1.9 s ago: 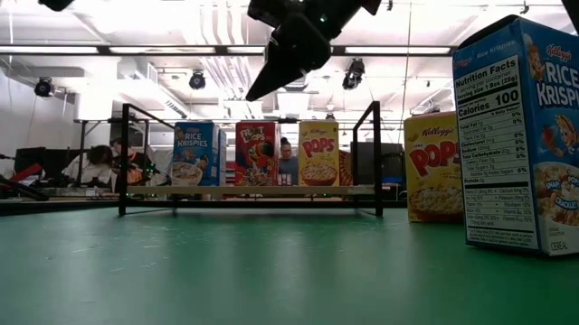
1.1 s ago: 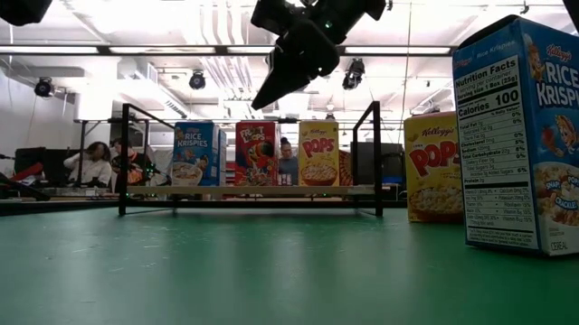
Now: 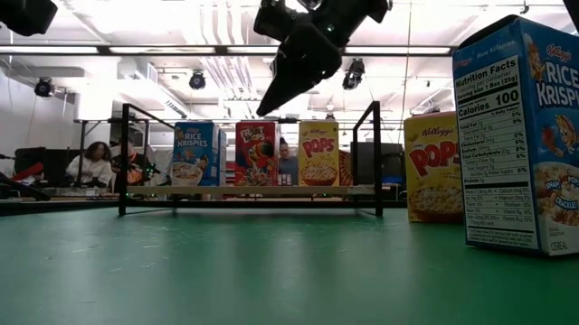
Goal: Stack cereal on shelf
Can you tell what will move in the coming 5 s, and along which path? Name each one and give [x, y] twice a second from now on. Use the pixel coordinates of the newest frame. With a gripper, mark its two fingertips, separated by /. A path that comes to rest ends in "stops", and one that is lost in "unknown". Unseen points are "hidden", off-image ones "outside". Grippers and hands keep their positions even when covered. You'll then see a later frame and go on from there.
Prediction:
red Froot Loops box: hidden [89, 53] [218, 50] [230, 91] [240, 121] [244, 135] [248, 148] stops
robot's left gripper: outside [78, 31]/[75, 15] [204, 23]/[199, 19] [236, 53]/[231, 50] [237, 101]/[234, 100] [239, 119]/[236, 119] [245, 126]/[240, 128] [250, 101]/[244, 101] [233, 63]/[230, 58] [211, 100]/[210, 100] [209, 113]/[209, 113]
robot's right gripper: [261, 113]/[261, 113] [282, 65]/[282, 65] [316, 39]/[316, 39] [322, 29]/[322, 29] [322, 29]/[322, 29] [322, 29]/[322, 29] [323, 31]/[323, 31] [322, 31]/[322, 31] [316, 29]/[316, 29] [301, 63]/[301, 63] [299, 72]/[299, 72]

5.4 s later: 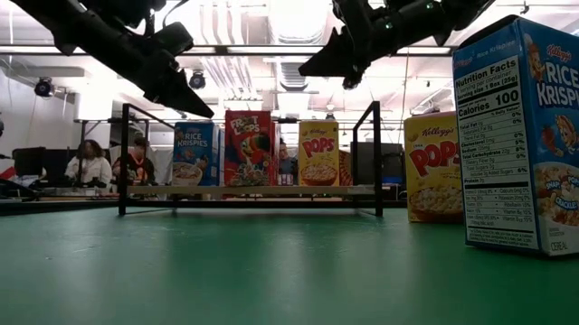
robot's left gripper: [210, 113]/[210, 113] [212, 110]/[212, 110] [210, 116]/[211, 116] [218, 120]/[218, 120] [224, 131]/[225, 131] [225, 133]/[224, 132] [228, 153]/[228, 153] stops
robot's right gripper: [299, 72]/[299, 72] [299, 73]/[299, 73] [301, 76]/[301, 76] [301, 77]/[301, 77] [301, 77]/[301, 77] [296, 96]/[297, 96] [291, 94]/[291, 94] [288, 116]/[288, 116] [272, 121]/[272, 121] [270, 127]/[270, 127] [271, 127]/[271, 127]

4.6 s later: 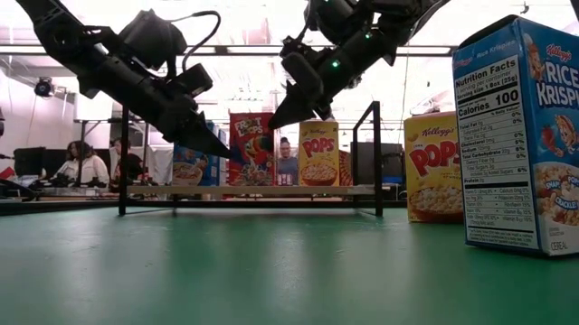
yellow Corn Pops box: [439, 167] [439, 167] [439, 167] [439, 167] [439, 167] [439, 167] [439, 167] [439, 167] [439, 167] [435, 166] [406, 149]
robot's left gripper: [228, 152]/[228, 152] [228, 152]/[228, 152] [228, 153]/[228, 153] [227, 153]/[228, 153] [224, 153]/[225, 153] [218, 95]/[217, 94] [220, 105]/[219, 104] stops
robot's right gripper: [270, 126]/[270, 126] [271, 128]/[271, 128] [271, 128]/[271, 128] [271, 128]/[271, 128] [274, 109]/[274, 109] [363, 83]/[363, 83] [414, 87]/[421, 93] [441, 105]/[442, 114] [439, 129]/[440, 133] [427, 120]/[429, 124] [423, 121]/[423, 124]

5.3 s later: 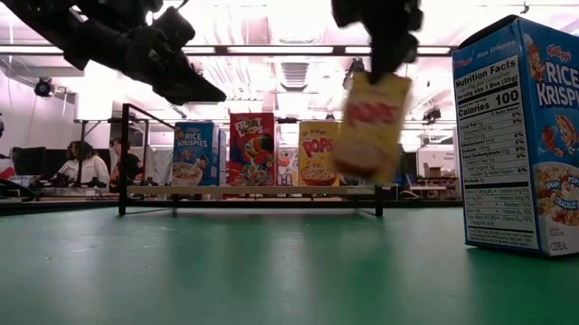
yellow Corn Pops box: [371, 128] [318, 96] [321, 116] [323, 136] [324, 145] stops
robot's left gripper: [222, 97]/[221, 95] [223, 90]/[222, 88] [216, 64]/[215, 62] [207, 56]/[206, 54] stops
robot's right gripper: [375, 85]/[377, 92] [328, 61]/[330, 67] [327, 87]/[326, 90] [321, 113]/[319, 113] [322, 114]/[320, 115] [322, 114]/[320, 115] [319, 113]/[316, 115] [303, 94]/[302, 97] [294, 109]/[294, 109] [297, 111]/[297, 111] [299, 112]/[299, 112]

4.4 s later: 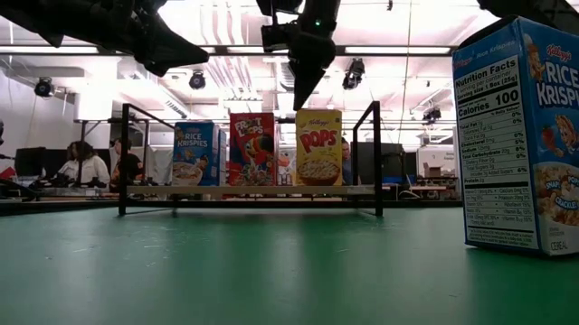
robot's left gripper: [205, 57]/[205, 55] [205, 58]/[204, 56] [205, 57]/[205, 55] [205, 56]/[205, 54] [194, 12]/[192, 8] outside outside outside stops
robot's right gripper: [297, 111]/[297, 111] [298, 112]/[298, 112] [297, 110]/[297, 110] [298, 53]/[298, 53] outside outside [498, 5]/[497, 6] [476, 8]/[475, 9] outside/[460, 29] outside/[489, 59] [564, 41]/[500, 69]

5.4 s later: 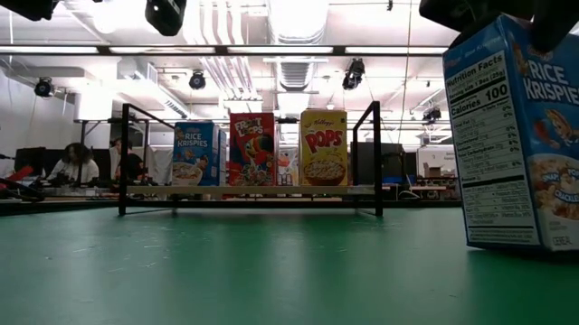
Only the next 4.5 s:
blue Rice Krispies box: [521, 137] [346, 71] [191, 30] [171, 70] [188, 108] [187, 120] [185, 132] [188, 139] [194, 143] [200, 146]
robot's left gripper: outside outside outside outside outside outside outside outside outside [173, 5]/outside
robot's right gripper: [547, 40]/[504, 61] outside/[348, 7] outside [191, 35]/[196, 39] [203, 80]/[208, 82] [200, 100]/[205, 101] [197, 106]/[202, 106] [196, 107]/[202, 107] [197, 90]/[204, 92] [247, 22]/[248, 30]

